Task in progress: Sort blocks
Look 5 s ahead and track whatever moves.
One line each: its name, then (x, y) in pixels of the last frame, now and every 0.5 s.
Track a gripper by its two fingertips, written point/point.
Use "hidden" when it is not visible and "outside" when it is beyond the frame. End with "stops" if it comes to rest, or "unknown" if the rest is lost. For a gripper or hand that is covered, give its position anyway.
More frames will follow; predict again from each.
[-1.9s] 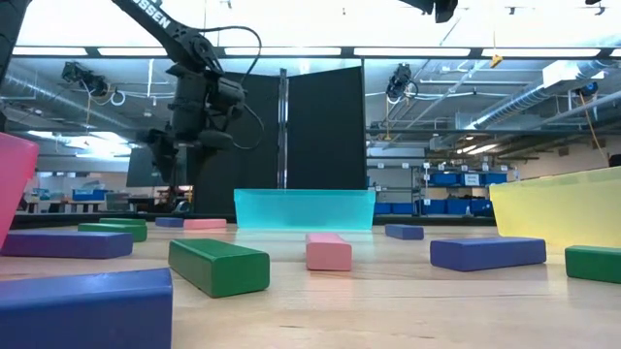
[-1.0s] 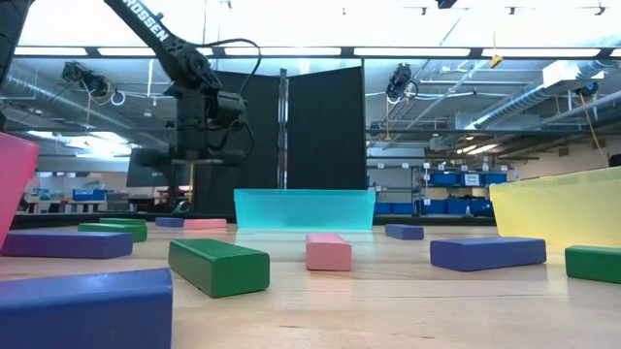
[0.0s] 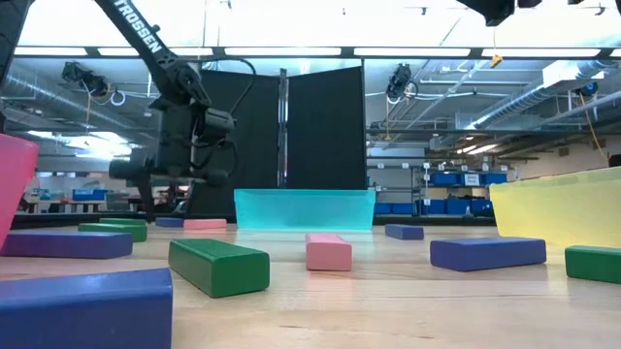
blue block: (170, 222) (170, 222) (170, 222) (171, 222) (173, 222) (213, 175) (278, 130) (409, 137) (540, 144) hidden hidden
pink plastic bin: (12, 189) (18, 194) stops
robot's left gripper: (150, 224)/(184, 224) (158, 227)/(191, 226) (156, 227)/(186, 226) (163, 226)/(176, 226) (164, 226)/(177, 225) (184, 200)/(196, 199) (279, 124)/(289, 119) (446, 105)/(453, 92) (532, 146)/(556, 123) (492, 118)/(535, 84) (349, 79)/(374, 78)
robot's right gripper: outside outside/(433, 5) outside/(433, 5) outside/(433, 4) outside/(433, 4) outside/(433, 5) outside outside outside outside outside

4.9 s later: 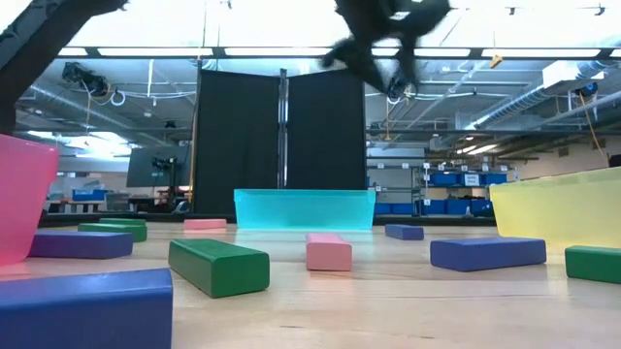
blue block: (488, 253) (488, 253) (488, 253) (488, 253) (481, 249) (464, 240) (493, 99) (604, 151) hidden hidden hidden
robot's left gripper: (387, 91)/(415, 85) (259, 26)/(279, 27) (247, 68)/(254, 63) (271, 65)/(275, 59) (253, 42)/(257, 35) (248, 61)/(252, 54) (252, 119)/(256, 113) (217, 125)/(219, 121) (174, 145)/(164, 143) (137, 198)/(113, 199) (138, 233)/(92, 241)
robot's right gripper: outside outside (349, 7)/(350, 40) (488, 127)/(437, 143) (488, 254)/(437, 241) (458, 253)/(441, 246) (478, 101)/(471, 104) (605, 156)/(605, 158) (534, 117)/(537, 130) (505, 85)/(506, 106) (499, 81)/(500, 103)

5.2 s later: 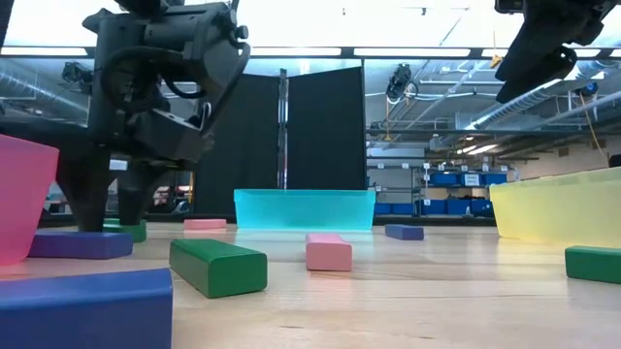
green block: (111, 234) (207, 179) (290, 147) hidden hidden hidden hidden hidden hidden hidden hidden
blue block: (405, 232) (405, 232) (405, 232) (405, 232) (405, 232) (405, 232) (418, 219) (560, 122) hidden hidden hidden
robot's left gripper: (128, 246)/(95, 253) (214, 183)/(206, 186) (291, 146)/(297, 145) (290, 149)/(310, 135) (231, 77)/(247, 62) (183, 73)/(199, 58) (173, 85)/(190, 74) (168, 153)/(180, 154) (186, 188)/(202, 190) (191, 211)/(208, 214) (196, 229)/(204, 230)
robot's right gripper: (499, 80)/(499, 102) (482, 69)/(484, 92) (438, 63)/(444, 86) (396, 140)/(420, 152) (383, 205)/(413, 208) (384, 248)/(414, 245) (403, 228)/(415, 225) (527, 112)/(534, 115) outside (555, 83)/(569, 100) (521, 28)/(524, 60)

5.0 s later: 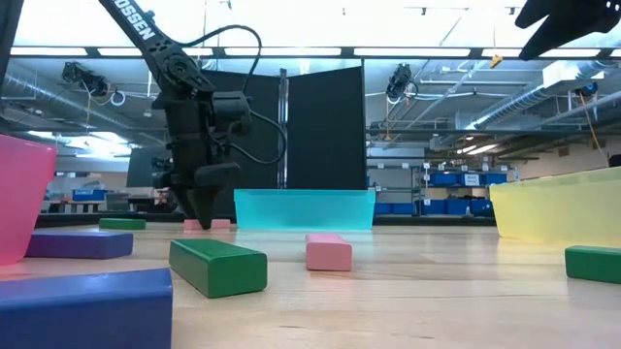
pink block: (207, 224) (204, 178) (71, 35) hidden hidden hidden hidden hidden hidden hidden hidden
purple-blue block: (68, 244) (68, 244) (68, 244) (68, 244) (68, 244) (68, 244) (68, 244) (94, 227) (120, 209) (248, 100) (462, 75)
robot's left gripper: (196, 229)/(204, 230) (195, 185)/(200, 183) (99, 35)/(83, 14) outside outside outside outside outside outside outside (148, 44)/(159, 33)
robot's right gripper: (521, 28)/(524, 60) (496, 17)/(501, 46) (476, 21)/(479, 49) (501, 21)/(494, 56) outside/(456, 32) (246, 36)/(274, 84) (80, 166)/(148, 182) (75, 260)/(131, 254) (110, 255)/(132, 253) (241, 99)/(252, 101) (485, 64)/(492, 65)

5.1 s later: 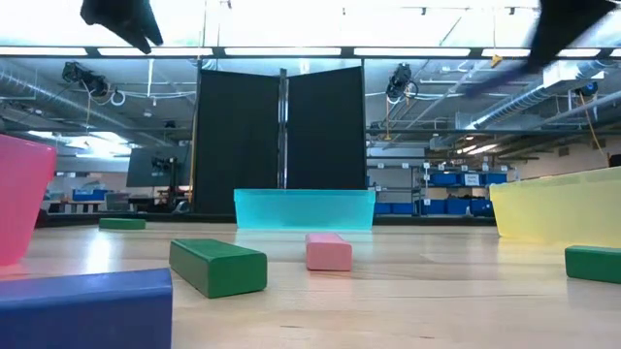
purple-blue block: (506, 78) (604, 145) hidden hidden hidden hidden hidden hidden hidden hidden hidden
green block: (122, 224) (122, 224) (122, 224) (122, 224) (122, 224) (116, 224) (187, 202) (258, 180) (301, 167) hidden hidden
robot's left gripper: (150, 55)/(161, 46) (152, 113)/(156, 118) (144, 152)/(133, 155) (136, 195)/(113, 199) (132, 219)/(108, 226) (118, 232)/(110, 233) (194, 172)/(191, 171) (287, 151)/(292, 147) (297, 127)/(314, 113) outside outside
robot's right gripper: (525, 74)/(532, 74) outside outside outside outside outside outside (541, 57)/(559, 76) (447, 19)/(464, 56) (358, 126)/(396, 158) (299, 222)/(361, 232)

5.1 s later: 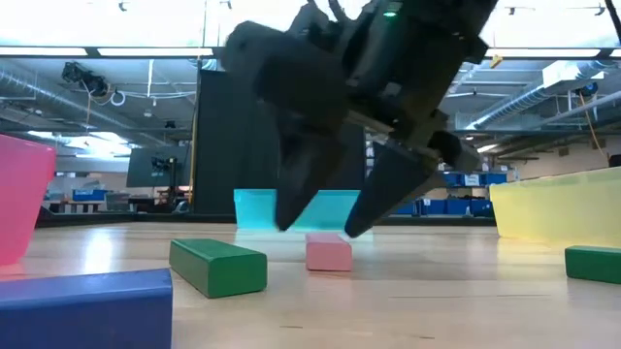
pink block: (328, 251) (324, 239) (278, 189) hidden hidden hidden hidden hidden hidden hidden hidden
robot's left gripper: outside outside outside outside outside outside outside outside (64, 95)/outside (104, 238)/outside (94, 313)/outside
robot's right gripper: (283, 230)/(351, 238) (308, 283)/(349, 279) (161, 139)/(192, 154) outside outside outside outside outside outside outside outside

